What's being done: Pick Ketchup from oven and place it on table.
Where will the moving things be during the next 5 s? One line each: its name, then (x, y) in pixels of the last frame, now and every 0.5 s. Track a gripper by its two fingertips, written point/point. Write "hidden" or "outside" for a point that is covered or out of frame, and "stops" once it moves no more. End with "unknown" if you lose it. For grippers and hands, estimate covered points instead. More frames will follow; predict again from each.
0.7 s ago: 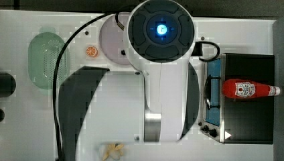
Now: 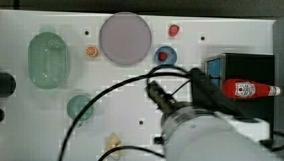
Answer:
red ketchup bottle: (250, 89) (250, 89) (250, 89) (249, 91) (248, 93) (252, 89) (256, 84) (253, 81) hidden hidden hidden
gripper: (185, 120)/(160, 91) (235, 110)/(222, 81) (259, 112)/(253, 84) (260, 104)/(258, 79) (248, 107)/(248, 84) (248, 102)/(248, 85) (251, 101)/(250, 84) (251, 90)/(247, 71) (202, 70)/(189, 50) (147, 75)/(132, 63) (149, 91)/(137, 81)

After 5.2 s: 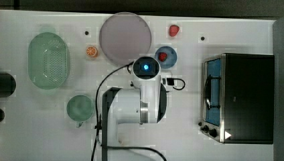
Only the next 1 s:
gripper: (153, 100)/(142, 91) (156, 104)/(143, 93) (158, 99)/(145, 86)

